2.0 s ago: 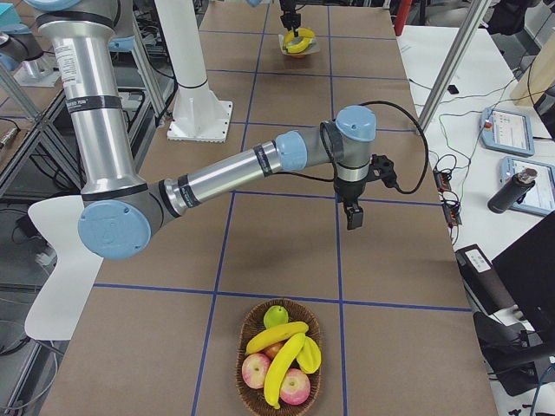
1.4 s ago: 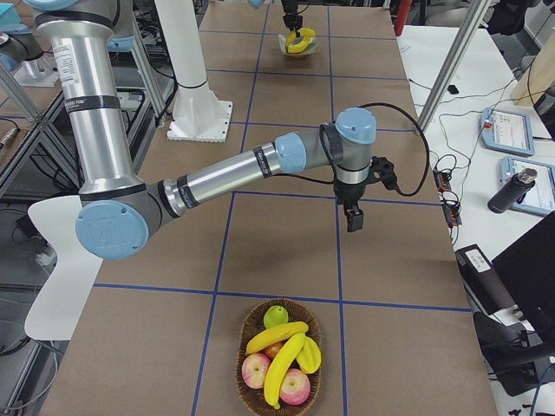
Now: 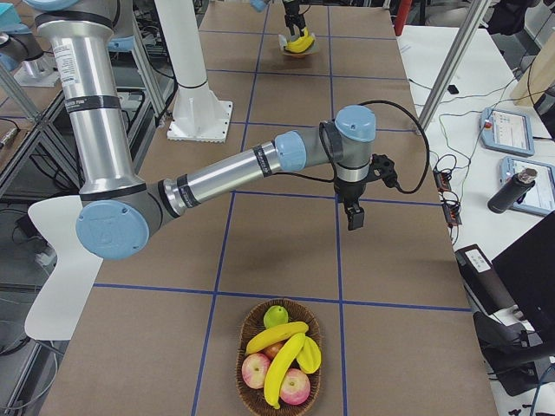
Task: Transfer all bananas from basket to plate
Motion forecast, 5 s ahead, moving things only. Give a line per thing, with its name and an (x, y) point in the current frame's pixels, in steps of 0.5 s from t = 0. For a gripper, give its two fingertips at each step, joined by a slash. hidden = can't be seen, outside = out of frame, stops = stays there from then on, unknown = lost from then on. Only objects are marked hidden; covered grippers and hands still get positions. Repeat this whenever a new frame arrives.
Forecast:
straighter yellow banana: (276, 335) (276, 335) (276, 335) (276, 335) (276, 335) (276, 335) (276, 335) (276, 334) (279, 330) (282, 327) (296, 305)
robot's left gripper: (293, 37)/(301, 38) (295, 30)/(304, 29) stops
robot's right gripper: (342, 203)/(352, 228) (339, 206)/(349, 231) (313, 236)/(324, 262) (284, 294)/(294, 324) (260, 321)/(268, 352) (261, 328)/(269, 358) (264, 325)/(271, 352) (262, 329)/(270, 352) (264, 330)/(270, 348) (270, 326)/(275, 339) (277, 314)/(282, 327)

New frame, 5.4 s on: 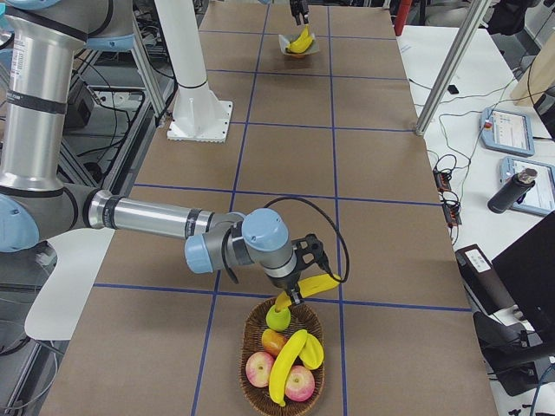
straighter yellow banana: (308, 288) (328, 244) (348, 199) (350, 158) (346, 119) (338, 89) (326, 70) (314, 51) (310, 49) (306, 47) (303, 46)
robot's left gripper: (299, 27)/(306, 25) (306, 28)/(311, 25) (311, 30)/(316, 26) (314, 39)/(320, 37) (318, 40)/(322, 36) (314, 42)/(317, 33) (309, 49)/(317, 39) stops
robot's right gripper: (292, 289)/(298, 302) (323, 247)/(330, 259) (338, 199)/(343, 210) (340, 153)/(343, 164) (338, 112)/(340, 122) (325, 84)/(327, 94) (312, 66)/(316, 75) (301, 54)/(305, 63) (294, 52)/(298, 61) (291, 49)/(294, 58) (290, 49)/(293, 57)

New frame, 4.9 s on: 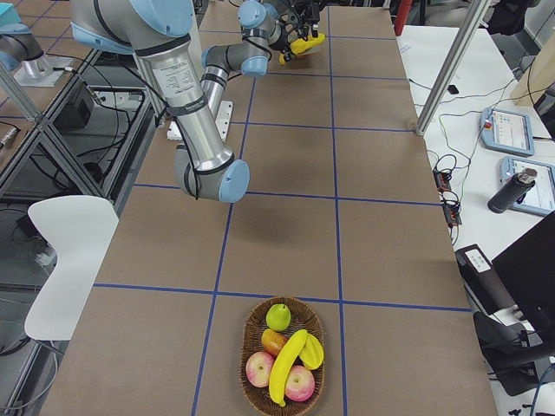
straighter yellow banana: (303, 46) (302, 44) (302, 44) (302, 44) (298, 41) (301, 36) stops
robot's left gripper: (307, 47)/(316, 36) (309, 46)/(314, 40) (310, 47)/(314, 41) (311, 48)/(315, 43) (308, 43)/(312, 39) (309, 38)/(312, 35) (310, 31)/(312, 31) (310, 23)/(311, 24) (312, 28)/(313, 30) stops
robot's right gripper: (290, 49)/(294, 58) (288, 45)/(291, 55) (283, 38)/(291, 59) (297, 48)/(303, 70) (323, 85)/(329, 107) (336, 135)/(344, 156) (338, 187)/(351, 209) (338, 208)/(354, 230) stops

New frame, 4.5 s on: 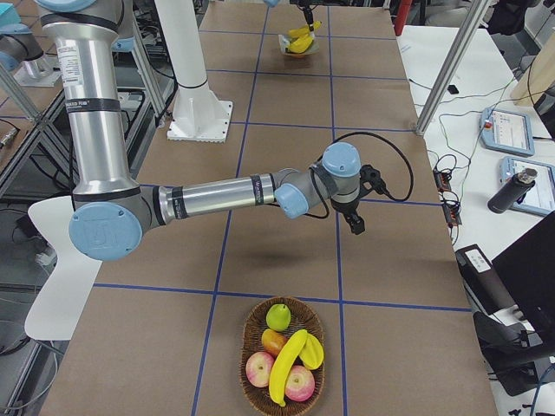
long yellow banana: (284, 365) (284, 365) (284, 365) (284, 365) (284, 365) (284, 365) (284, 365) (284, 365) (286, 361) (294, 342) (308, 309)
robot's right gripper: (339, 208)/(355, 230) (339, 209)/(354, 231) (339, 221)/(354, 244) (326, 273)/(346, 297) (284, 324)/(308, 347) (271, 350)/(294, 374) (280, 345)/(301, 367) (282, 342)/(302, 363) (285, 347)/(297, 359) (290, 339)/(302, 349) (305, 308)/(316, 320)

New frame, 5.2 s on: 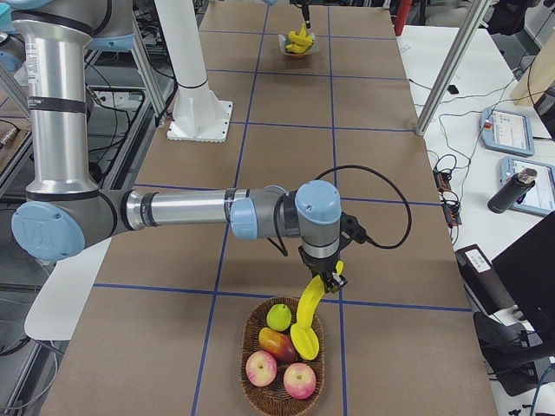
long yellow banana: (314, 295) (321, 239) (327, 184) (332, 134) (325, 111) (318, 88) (312, 66) (310, 63) (307, 60) stops
robot's left gripper: (308, 26)/(308, 30) (309, 26)/(309, 29) (320, 23)/(317, 23) (322, 30)/(318, 25) (318, 39)/(314, 32) (310, 54)/(305, 46) (304, 61)/(299, 52) (303, 61)/(297, 52) (299, 63)/(293, 54) (297, 63)/(293, 58) (297, 64)/(294, 59)
robot's right gripper: (316, 280)/(328, 291) (339, 216)/(348, 228) (339, 168)/(343, 181) (341, 123)/(340, 135) (338, 93)/(333, 103) (329, 76)/(323, 85) (321, 64)/(315, 72) (316, 60)/(310, 68) (315, 54)/(309, 63) (314, 53)/(308, 62) (317, 48)/(309, 61)

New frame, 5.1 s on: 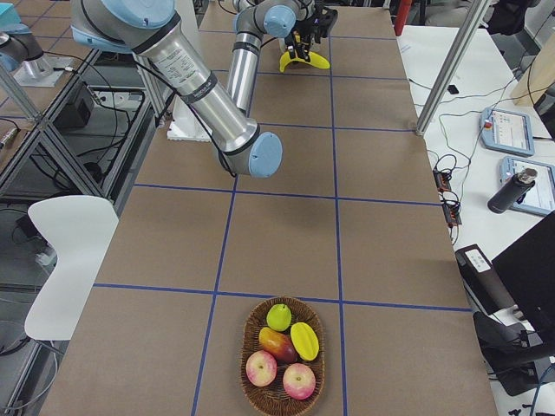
long yellow banana: (304, 59) (303, 59) (303, 53) (305, 43) (306, 34) (307, 29) (308, 31) (309, 34) (310, 38) stops
robot's left gripper: (297, 64)/(294, 59) (297, 65)/(294, 61) (294, 60)/(293, 57) (296, 50)/(295, 49) (298, 35)/(298, 35) (301, 32)/(301, 33) (302, 33)/(302, 35) (301, 35)/(302, 36) (301, 33)/(301, 35) (301, 31)/(301, 34) (302, 27)/(301, 28)
robot's right gripper: (317, 46)/(309, 62) (323, 44)/(313, 64) (333, 73)/(326, 93) (343, 112)/(340, 131) (345, 151)/(349, 172) (344, 181)/(354, 205) (345, 186)/(356, 210) stops

